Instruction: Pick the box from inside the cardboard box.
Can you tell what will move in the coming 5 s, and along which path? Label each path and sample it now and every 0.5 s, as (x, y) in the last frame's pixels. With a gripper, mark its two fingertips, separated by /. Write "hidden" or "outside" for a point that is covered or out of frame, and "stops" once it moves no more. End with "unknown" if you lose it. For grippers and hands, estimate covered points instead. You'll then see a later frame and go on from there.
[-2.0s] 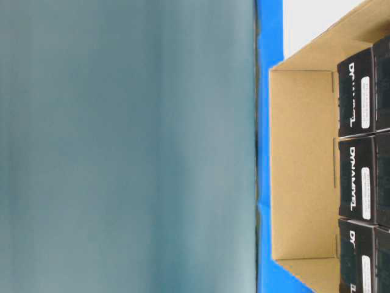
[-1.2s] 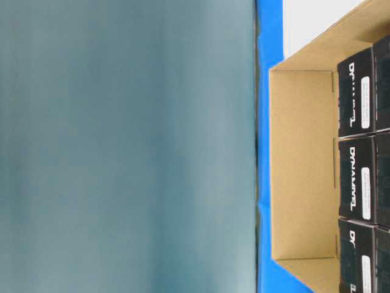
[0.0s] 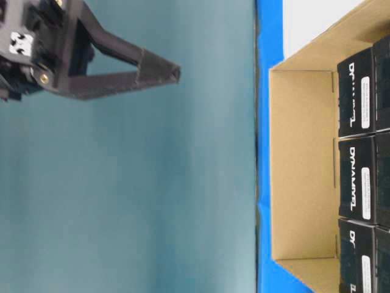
black Dynamixel box: (370, 94) (370, 94) (370, 94) (370, 94) (370, 94) (364, 97) (353, 104) (343, 108) stops
black robot gripper: (179, 73)/(174, 76) (232, 85)/(226, 88) (285, 97)/(278, 99) (328, 100)/(317, 104) (364, 97)/(347, 104) (360, 99)/(344, 106) (342, 108)/(328, 112) (329, 112)/(317, 115) (290, 112)/(282, 114) (121, 121)/(118, 122) (181, 116)/(170, 123)

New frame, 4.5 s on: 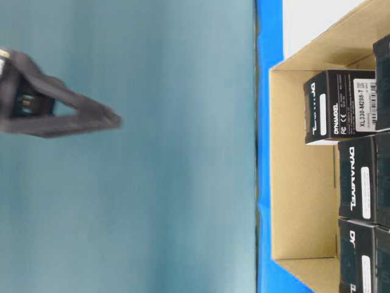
black Dynamixel box: (341, 107) (341, 107) (341, 107) (341, 107) (341, 107) (341, 107) (291, 107) (176, 106) (76, 101) (62, 48) (154, 8)
black robot gripper: (121, 121)/(117, 122) (180, 116)/(169, 123) (239, 111)/(221, 123) (304, 101)/(277, 119) (349, 99)/(314, 117) (366, 103)/(330, 118) (311, 106)/(287, 116) (182, 106)/(171, 113) (76, 101)/(76, 107) (62, 41)/(62, 52) (158, 2)/(150, 13)

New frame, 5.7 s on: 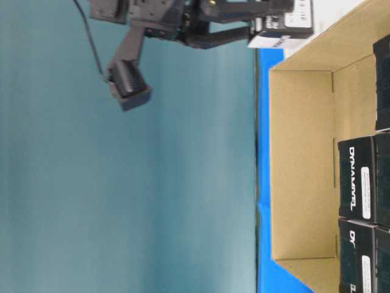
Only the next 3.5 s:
black Dynamixel box: (282, 20) (296, 16) (311, 13) (316, 12) stops
black robot gripper: (293, 4)/(275, 23) (307, 4)/(284, 23) (321, 4)/(292, 23) outside outside outside outside outside

